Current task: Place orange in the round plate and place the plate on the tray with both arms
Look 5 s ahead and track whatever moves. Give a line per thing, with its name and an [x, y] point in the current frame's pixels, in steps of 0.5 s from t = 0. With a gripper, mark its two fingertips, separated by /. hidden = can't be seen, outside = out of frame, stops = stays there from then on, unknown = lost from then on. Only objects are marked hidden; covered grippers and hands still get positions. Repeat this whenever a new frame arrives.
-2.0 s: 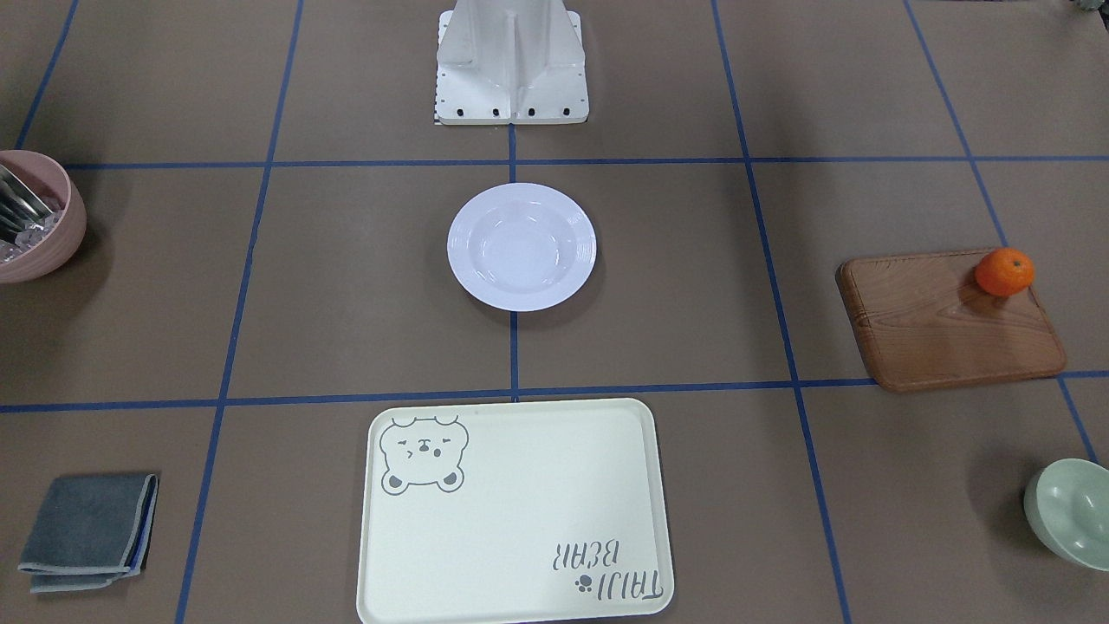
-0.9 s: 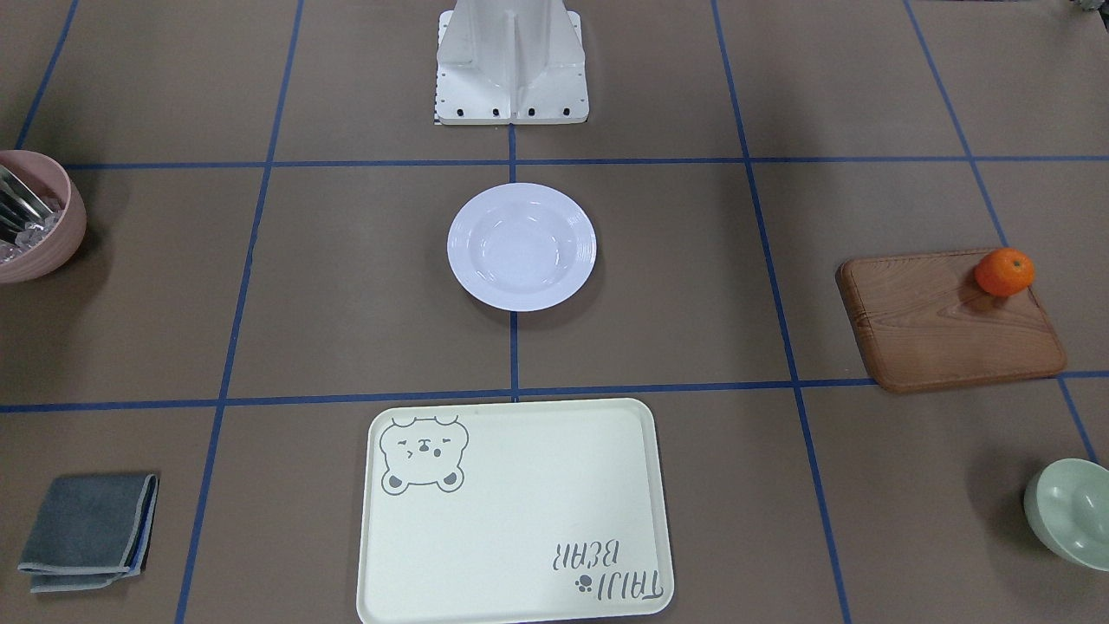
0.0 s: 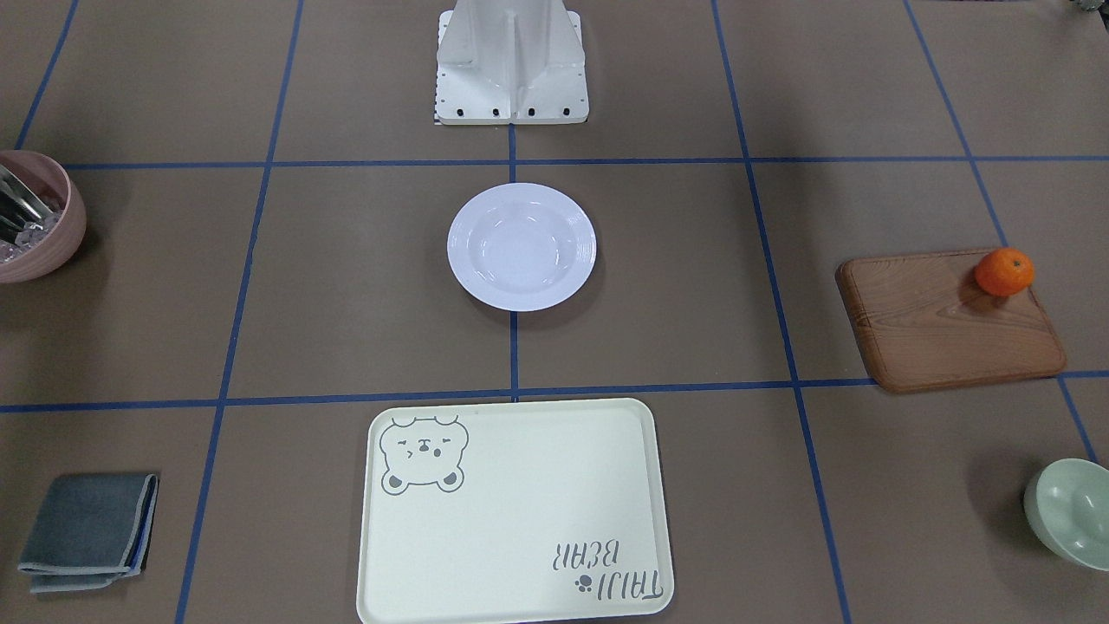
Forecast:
orange: [1005, 272] [1005, 272] [1005, 272] [1005, 272] [1005, 272] [1001, 272] [990, 271] [955, 273] [829, 271] [683, 267] [537, 264]
robot's left gripper: outside outside outside/[1082, 235] [1089, 263]/[1030, 254] [1051, 275]/[996, 269] [1035, 276]/[984, 269] [1017, 276]/[976, 269] [979, 276]/[934, 270] [836, 279]/[787, 283] [626, 262]/[579, 272] [549, 260]/[506, 271]
robot's right gripper: outside outside [58, 249]/outside [91, 234]/[20, 251] [90, 235]/[19, 251] [90, 236]/[19, 252] [91, 236]/[20, 253] [96, 235]/[26, 253] [133, 239]/[70, 252] [196, 254]/[137, 262] [223, 257]/[164, 265]

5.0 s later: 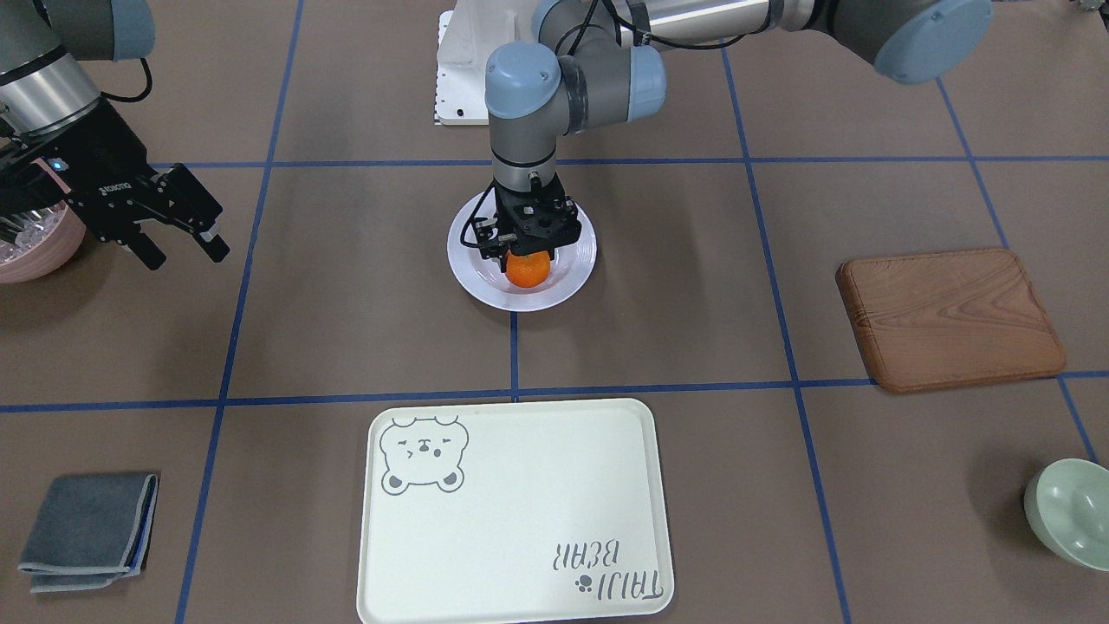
orange: [527, 263] [523, 260] [520, 257] [518, 255] [518, 255] [518, 255] [518, 255] [520, 258] [526, 265] [532, 272] [536, 298]
white round plate: [522, 246] [522, 246] [522, 246] [522, 246] [522, 246] [522, 246] [522, 246] [523, 249] [527, 255] [530, 262] [531, 284]
robot's left gripper: [548, 260]/[505, 270] [542, 252]/[494, 263] [551, 241]/[491, 249] [720, 274]/[650, 276] [995, 310]/[914, 300] outside outside outside outside outside outside
robot's right gripper: [223, 257]/[165, 265] [225, 256]/[167, 264] [251, 252]/[197, 258] [342, 228]/[300, 228] [415, 196]/[380, 196] [451, 177]/[422, 176] [480, 193]/[455, 190] [495, 204]/[474, 200] [497, 210]/[492, 208] stops

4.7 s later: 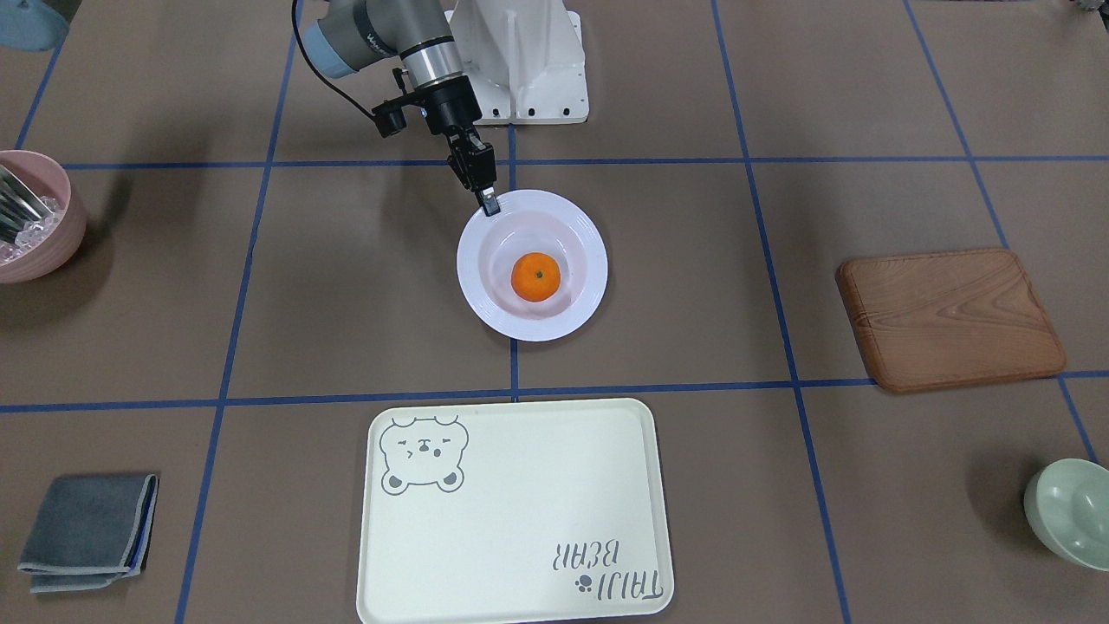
orange: [535, 276] [536, 320] [537, 364] [537, 423] [538, 503] [539, 573] [536, 567] stops
white round plate: [532, 265] [529, 302] [527, 339] [526, 392] [529, 470] [532, 539] stops
robot's right gripper: [493, 214]/[491, 214] [494, 213]/[494, 213] [485, 236]/[484, 237] [491, 347]/[490, 347] [499, 447]/[498, 446] [511, 457]/[505, 450] [529, 413]/[485, 396] [438, 404]/[369, 394] [190, 396]/[95, 406] outside outside

